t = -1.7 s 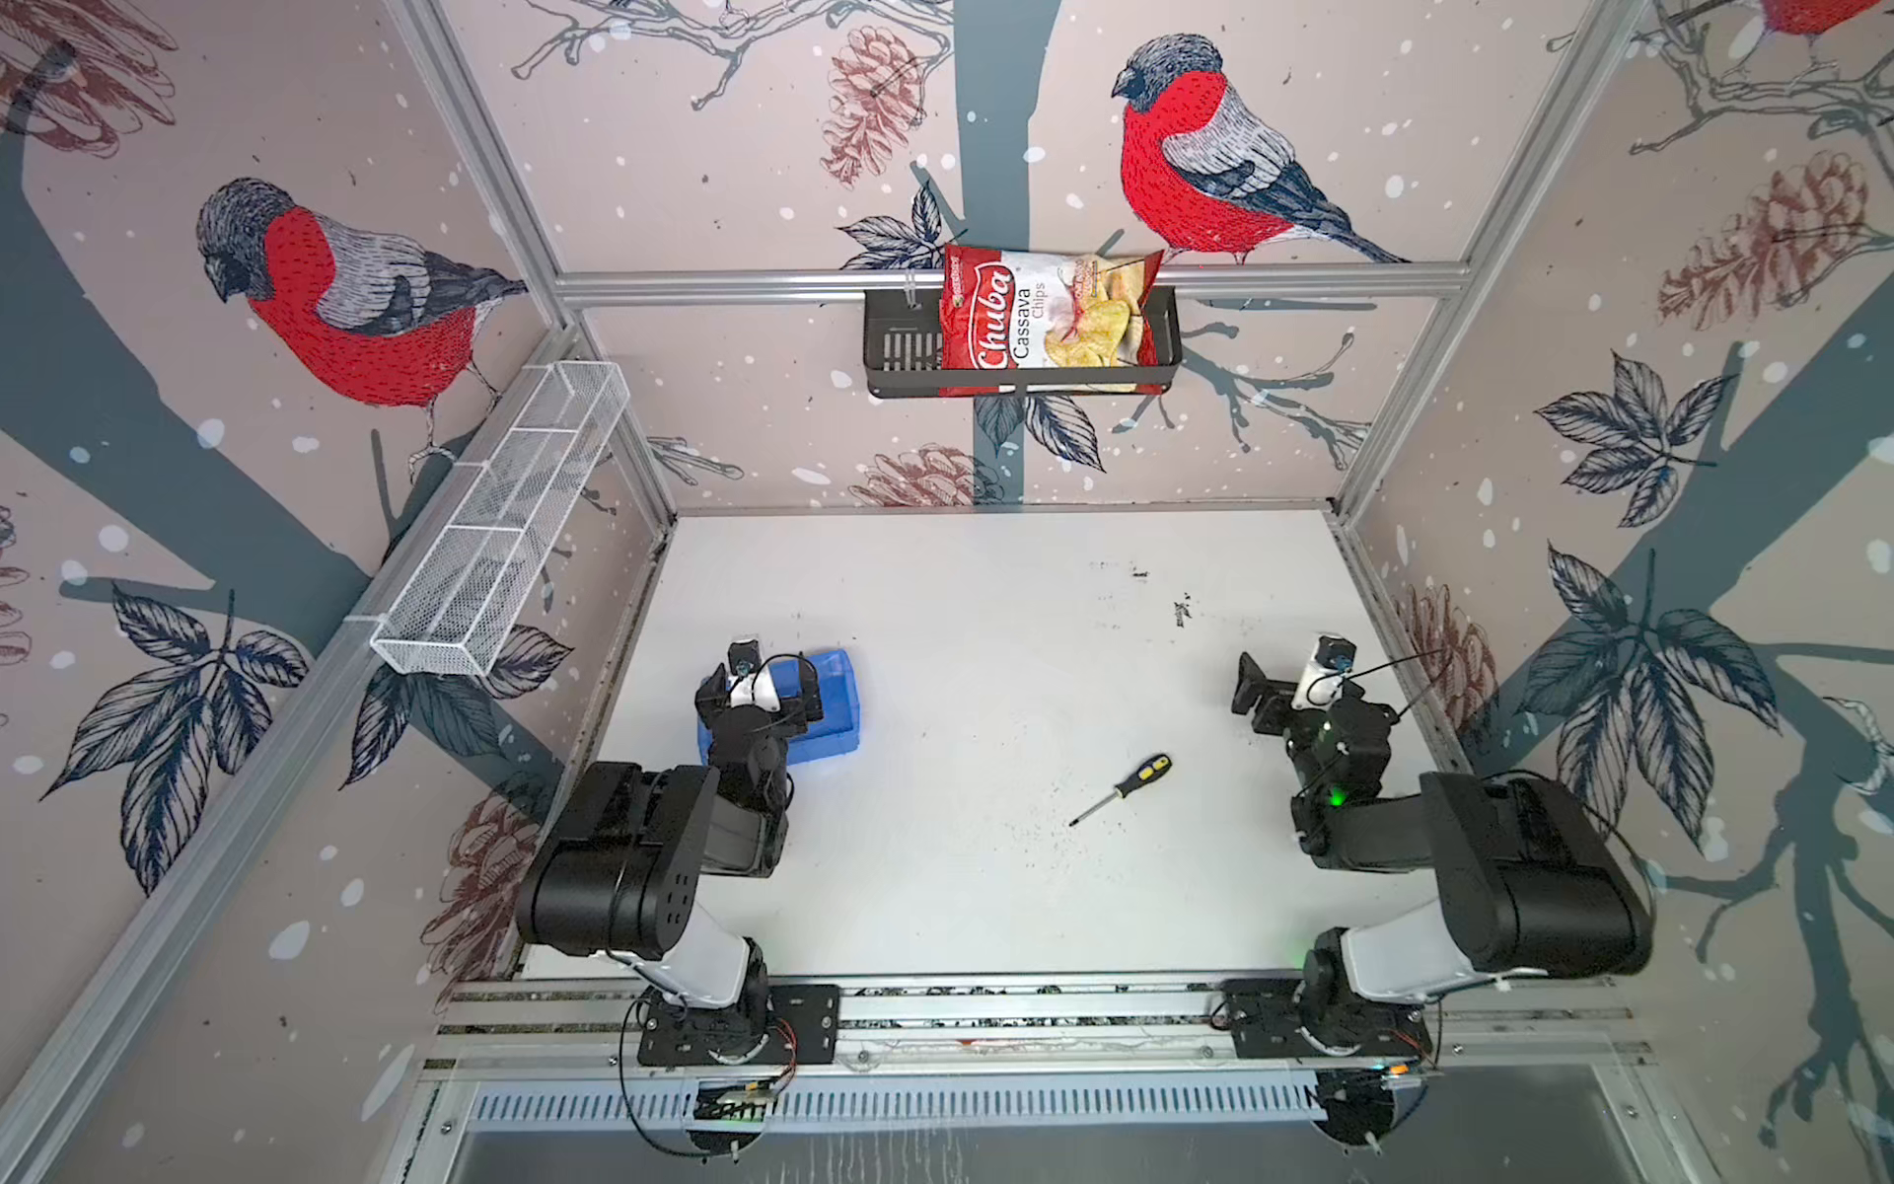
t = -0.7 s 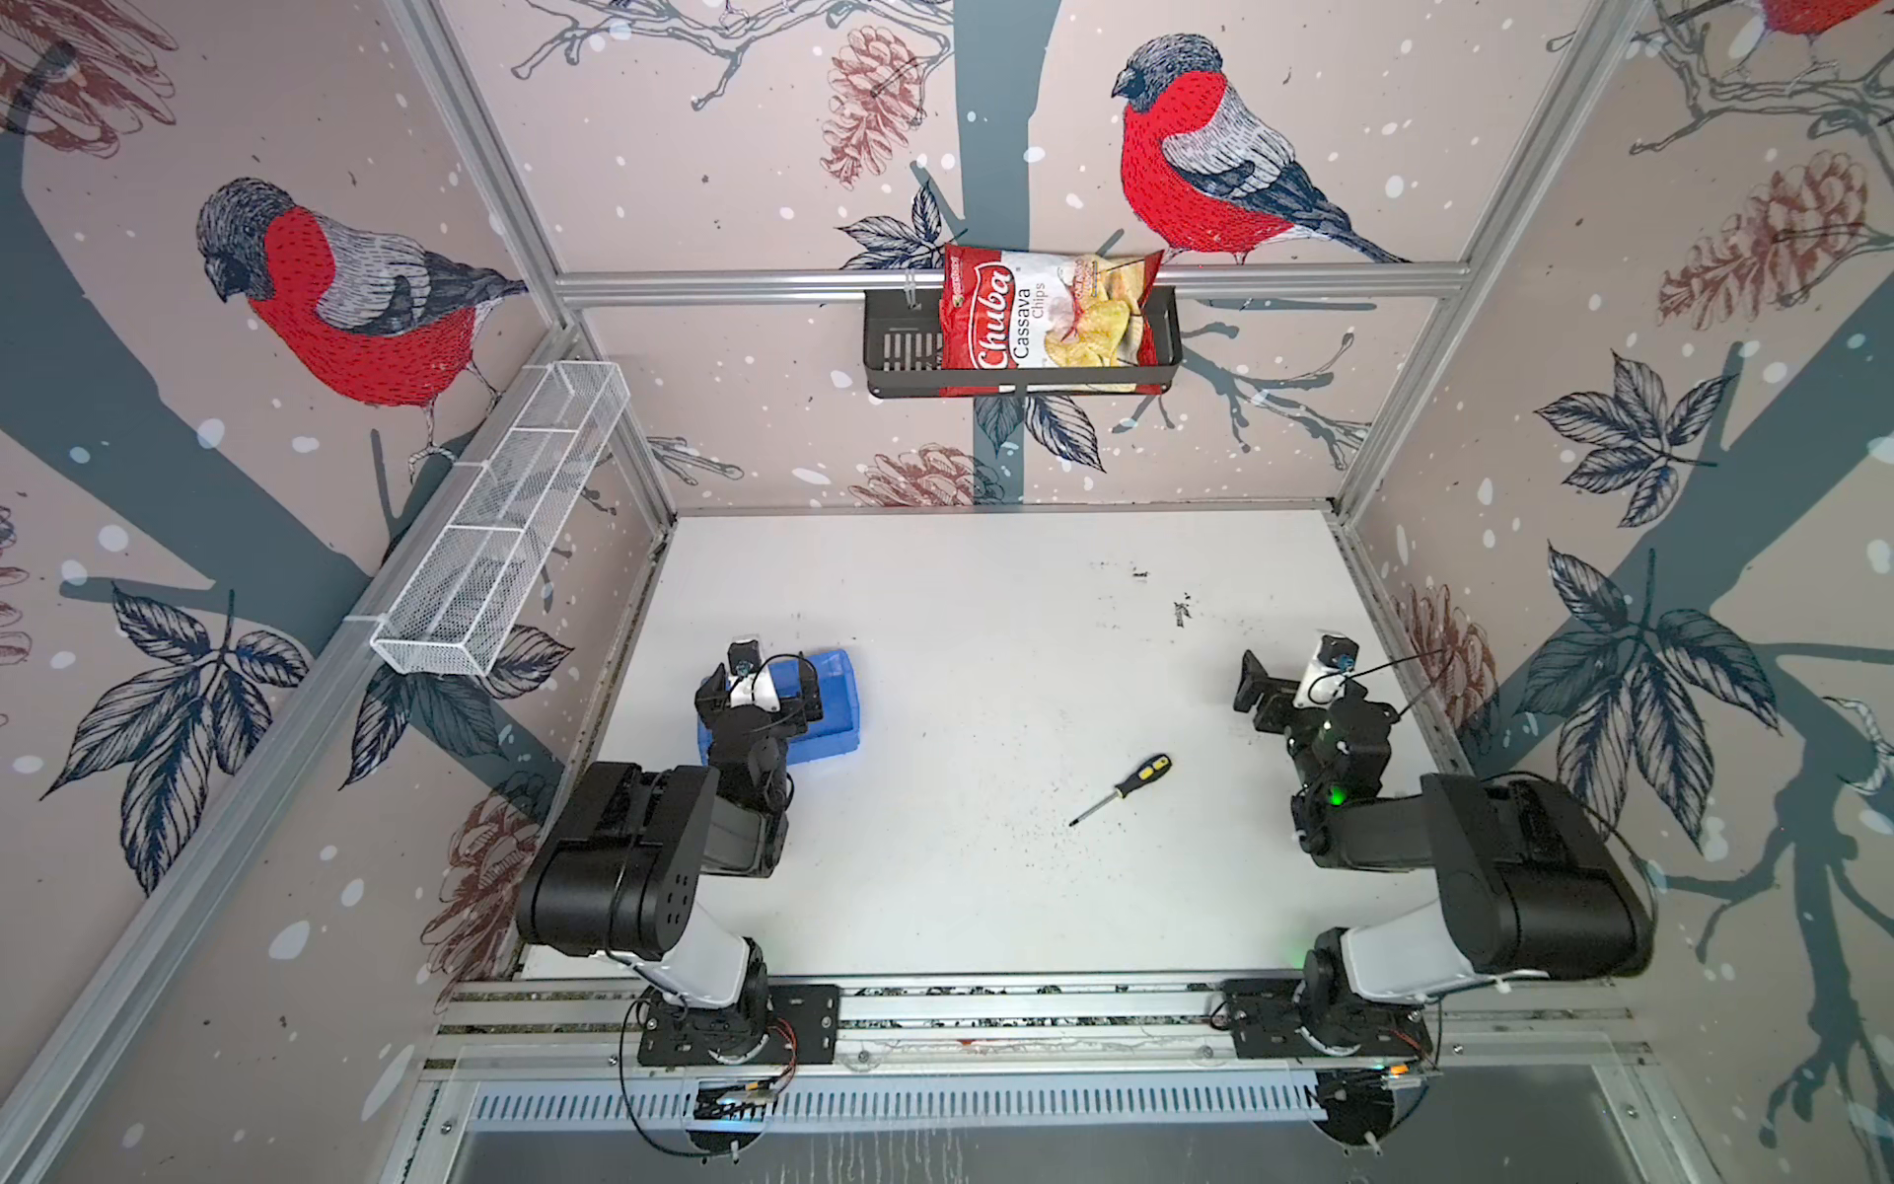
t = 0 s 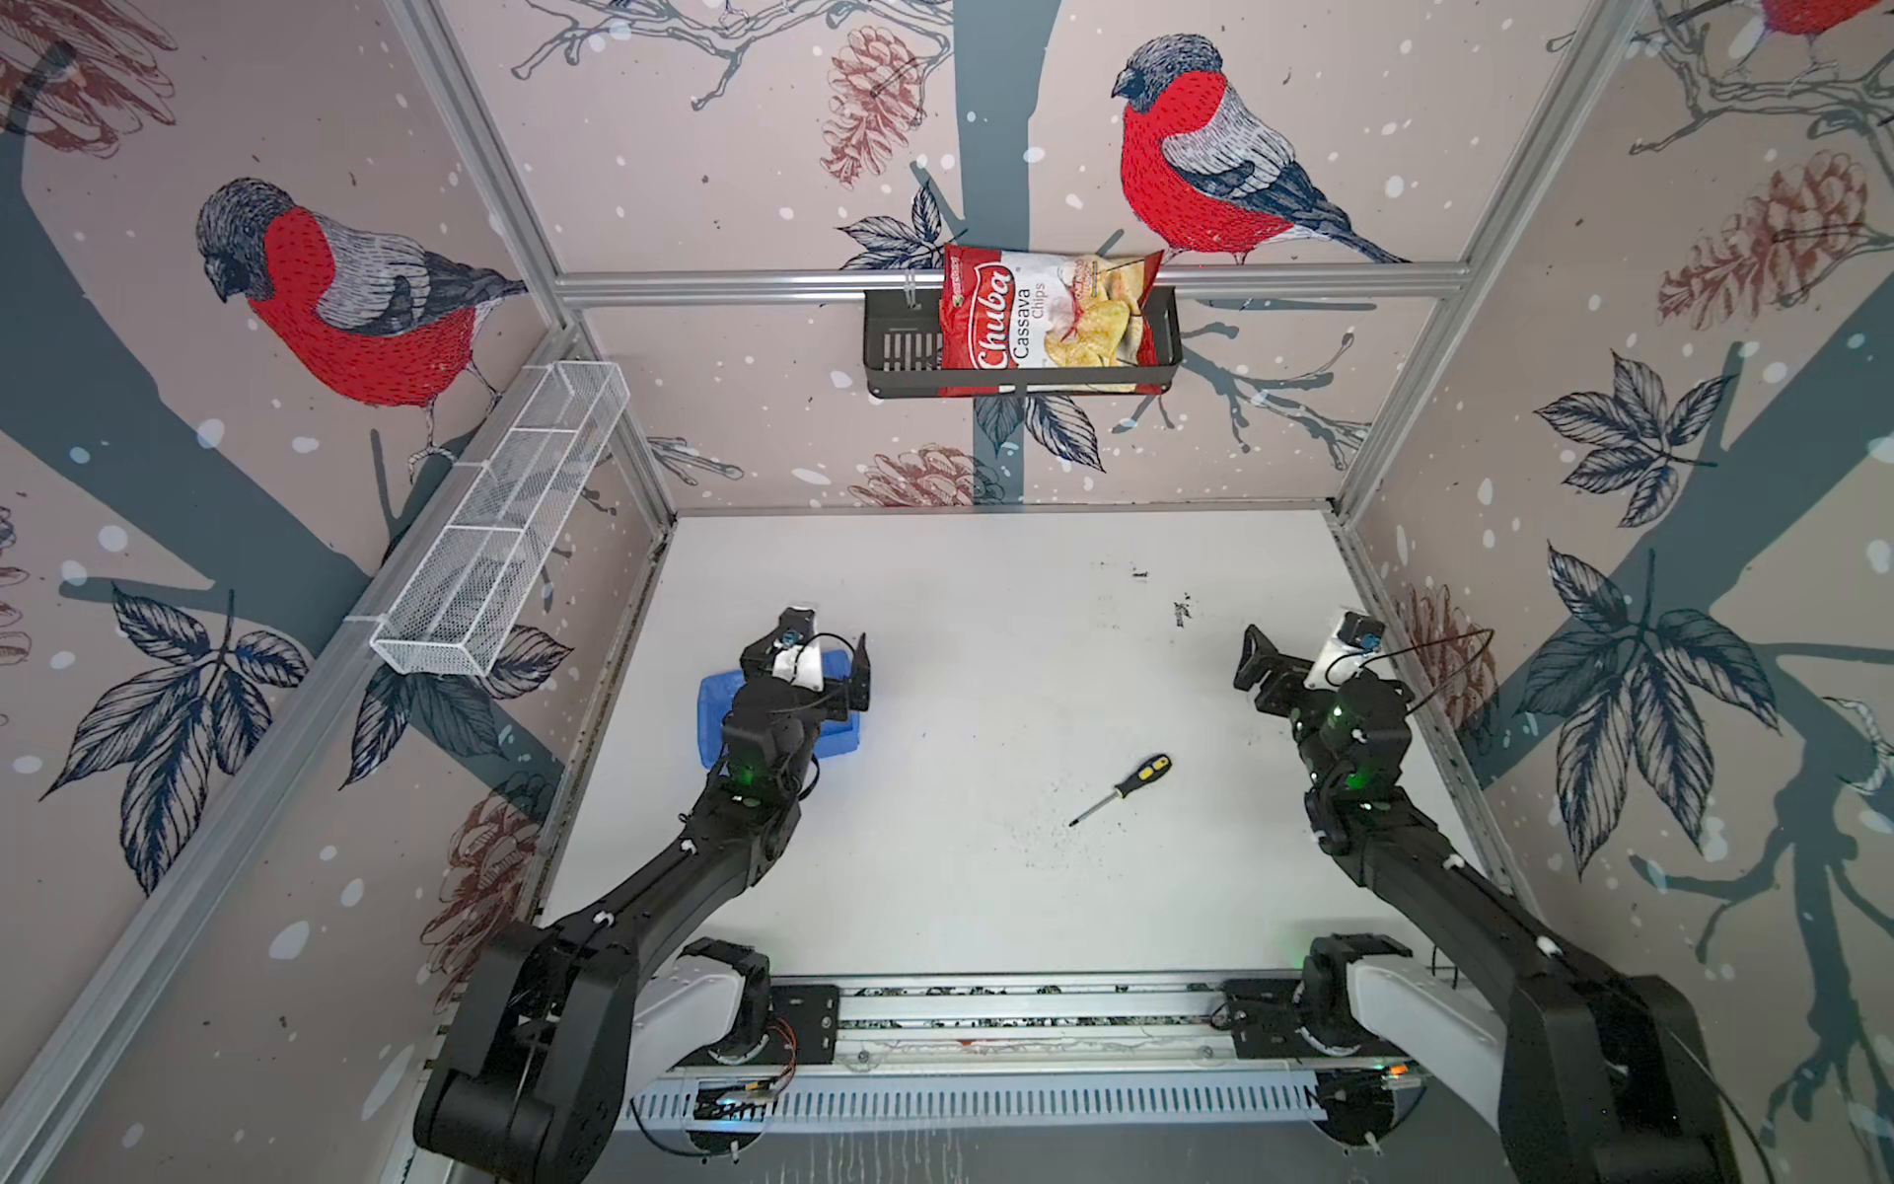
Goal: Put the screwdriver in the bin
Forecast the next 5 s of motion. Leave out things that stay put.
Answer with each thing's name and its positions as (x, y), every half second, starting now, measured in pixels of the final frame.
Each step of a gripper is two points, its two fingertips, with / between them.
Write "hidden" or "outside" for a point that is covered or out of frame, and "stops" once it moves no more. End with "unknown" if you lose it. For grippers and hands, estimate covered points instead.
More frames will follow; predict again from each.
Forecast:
black and yellow screwdriver: (1125, 787) (1125, 787) (1125, 787) (1125, 787) (1132, 799) (1133, 798) (1117, 757) (1095, 707) (1067, 675) (1052, 672) (1036, 666)
robot's left gripper: (786, 628)/(863, 637) (950, 670)/(1010, 718) (983, 705)/(1037, 761) (990, 704)/(1044, 761) (985, 707)/(1041, 760) (959, 699)/(1022, 742) (956, 681)/(1019, 713) (993, 663)/(1046, 697) (1017, 657)/(1048, 679) (1039, 647)/(1053, 661) (1040, 651)/(1044, 654)
robot's right gripper: (1252, 629)/(1324, 647) (1174, 688)/(1237, 718) (1131, 735)/(1195, 764) (1137, 758)/(1176, 773) (1144, 752)/(1165, 760) (1143, 748)/(1158, 753) (1125, 697)/(1139, 701) (1089, 634)/(1102, 635) (1045, 598)/(1056, 594) (1015, 595)/(1025, 589) (1008, 600)/(1018, 594)

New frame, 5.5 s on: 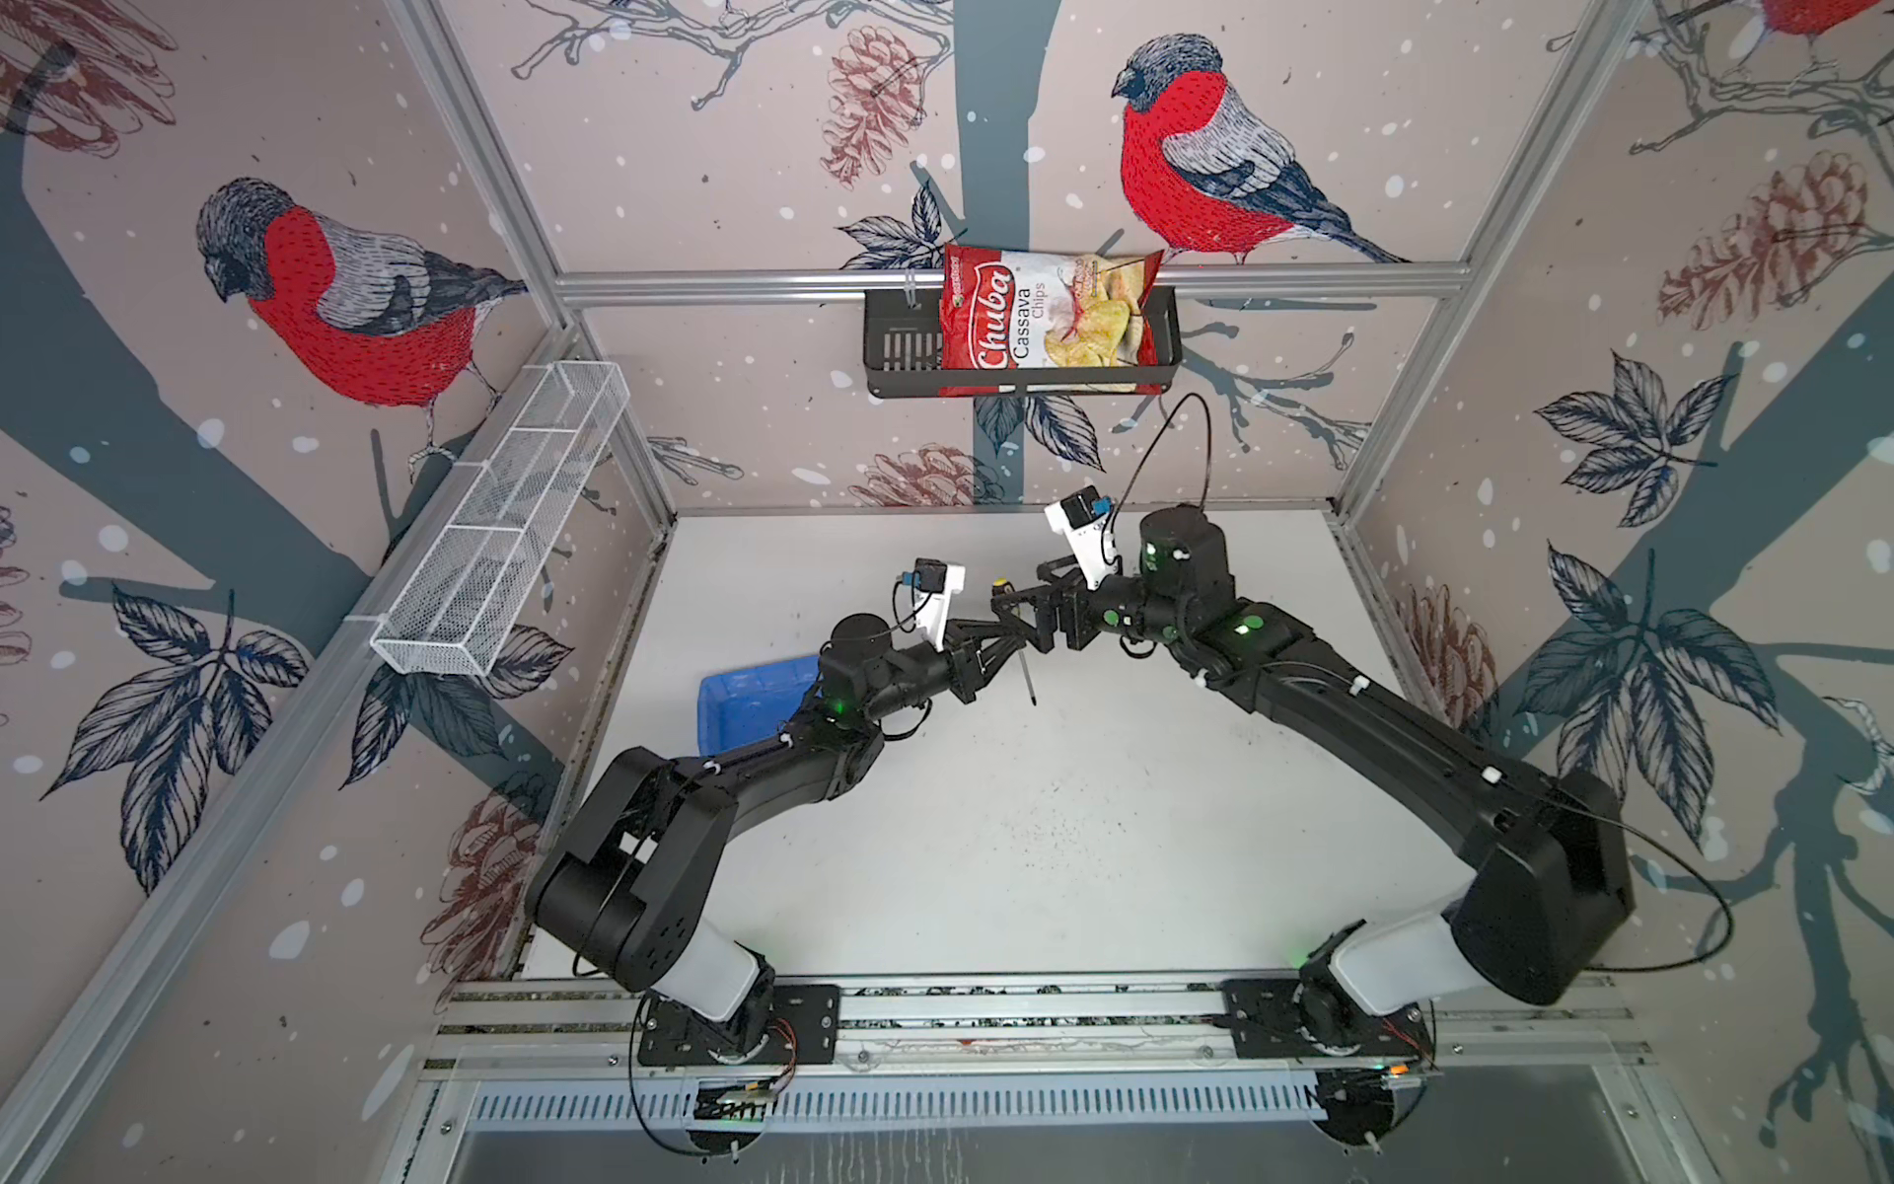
black and yellow screwdriver: (1018, 645) (926, 625) (826, 650) (774, 678) (785, 702) stops
robot's left gripper: (1020, 628)/(1026, 632) (925, 615)/(934, 614) (796, 645)/(804, 637) (753, 677)/(759, 667) (778, 700)/(783, 689) (783, 707)/(788, 696) (767, 715)/(788, 668) (739, 674)/(786, 628) (712, 668)/(782, 641) (714, 674)/(788, 661) (725, 677)/(797, 667)
robot's right gripper: (993, 603)/(1037, 572) (991, 629)/(1027, 580) (951, 674)/(975, 603) (925, 705)/(939, 623) (921, 722)/(931, 639) (924, 726)/(936, 644) (940, 714)/(957, 634) (991, 621)/(1040, 560) (1138, 584)/(1208, 569) (1242, 649)/(1319, 655) (1268, 665)/(1343, 679)

